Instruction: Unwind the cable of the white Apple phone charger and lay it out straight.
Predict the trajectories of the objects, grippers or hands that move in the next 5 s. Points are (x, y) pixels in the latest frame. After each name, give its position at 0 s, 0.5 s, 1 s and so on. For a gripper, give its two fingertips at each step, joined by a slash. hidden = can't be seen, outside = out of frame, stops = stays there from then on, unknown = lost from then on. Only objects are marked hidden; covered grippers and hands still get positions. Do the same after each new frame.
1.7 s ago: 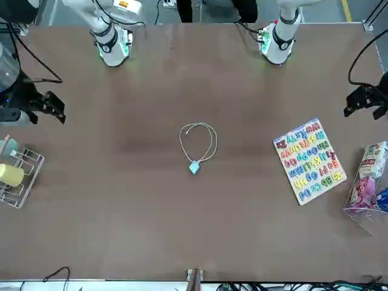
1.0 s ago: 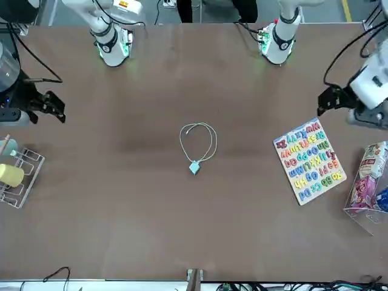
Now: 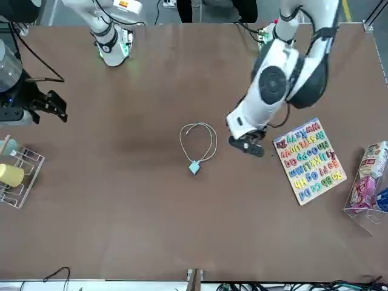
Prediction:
white phone charger with cable: (198, 145) (198, 145) (198, 145) (198, 145) (198, 145) (198, 145) (198, 145) (199, 145) (203, 145) (207, 144) (207, 142)
left gripper: (65, 122)/(63, 116) (66, 122)/(64, 116) (67, 122)/(64, 116) (72, 124)/(69, 118) (76, 126)/(73, 120) (84, 131)/(81, 125) (94, 137)/(91, 131) (104, 143)/(101, 137) (108, 146)/(106, 141) (113, 149)/(111, 144) (115, 151)/(113, 145)
right gripper: (230, 135)/(229, 126) (222, 142)/(218, 136) (213, 149)/(206, 145) (214, 149)/(208, 147) (214, 150)/(209, 148) (214, 150)/(210, 148) (214, 150)/(211, 149) (215, 150)/(212, 149) (219, 146)/(216, 145) (222, 137)/(219, 136) (220, 129)/(218, 128)

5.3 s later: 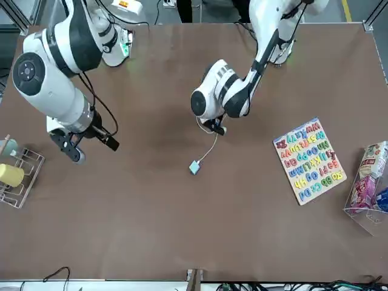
white phone charger with cable: (206, 142) (209, 144) (209, 140) (211, 133) (210, 125) (210, 115) (204, 107) (200, 98) (198, 92) stops
left gripper: (116, 151)/(113, 145) (117, 151)/(114, 146) (120, 153)/(118, 148) (121, 154)/(119, 148) (121, 154)/(119, 149) (129, 159)/(126, 153) (144, 166)/(141, 160) (159, 169)/(157, 162) (176, 169)/(174, 162) (193, 169)/(188, 162) (201, 165)/(193, 163)
right gripper: (218, 129)/(216, 128) (224, 139)/(222, 138) (225, 130)/(223, 129) (223, 108)/(221, 106) (226, 77)/(224, 76) (227, 56)/(224, 55) (215, 40)/(213, 39) (210, 20)/(207, 19) (207, 9)/(204, 8) (206, 7)/(203, 6) (206, 10)/(204, 9)

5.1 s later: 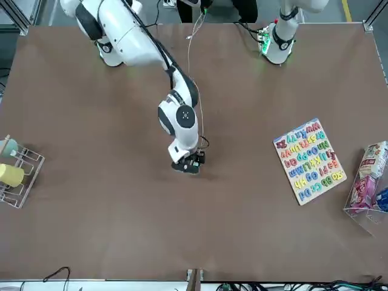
white phone charger with cable: (197, 91) (197, 92) (196, 92) (196, 93) (196, 94) (191, 103) (184, 118) (184, 126) (184, 125) (184, 121) (184, 121)
left gripper: (202, 164)/(194, 164) (204, 162)/(193, 164) (202, 165)/(191, 165) (200, 166)/(190, 165) (197, 169)/(189, 166) (192, 178)/(185, 175) (178, 193)/(171, 191) (178, 197)/(170, 196) (179, 200)/(171, 199) (180, 201)/(170, 201) (182, 202)/(169, 202)
right gripper: (206, 11)/(204, 10) (206, 13)/(204, 12) (206, 15)/(204, 14) (207, 16)/(204, 15) (207, 18)/(205, 16) (207, 25)/(205, 24) (208, 37)/(206, 36) (210, 48)/(207, 47) (207, 45)/(205, 44) (205, 39)/(203, 38) (204, 39)/(202, 38)

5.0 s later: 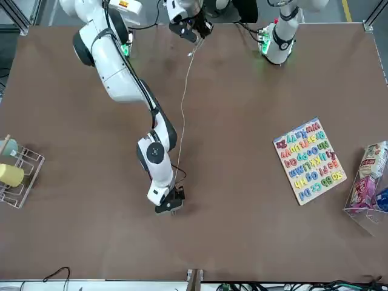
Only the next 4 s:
white phone charger with cable: (184, 121) (183, 120) (184, 126) (184, 134) stops
left gripper: (182, 202)/(169, 202) (180, 206)/(168, 203) (168, 213)/(162, 202) (149, 213)/(146, 202) (128, 211)/(124, 199) (98, 197)/(94, 184) (60, 164)/(57, 151) (48, 138)/(47, 126) (47, 132)/(46, 119)
right gripper: (204, 39)/(202, 38) (203, 37)/(200, 35) (206, 37)/(200, 35) (215, 50)/(205, 46) (228, 82)/(220, 76) (252, 108)/(247, 101) (296, 122)/(294, 112) (337, 117)/(338, 106) (332, 121)/(333, 109)

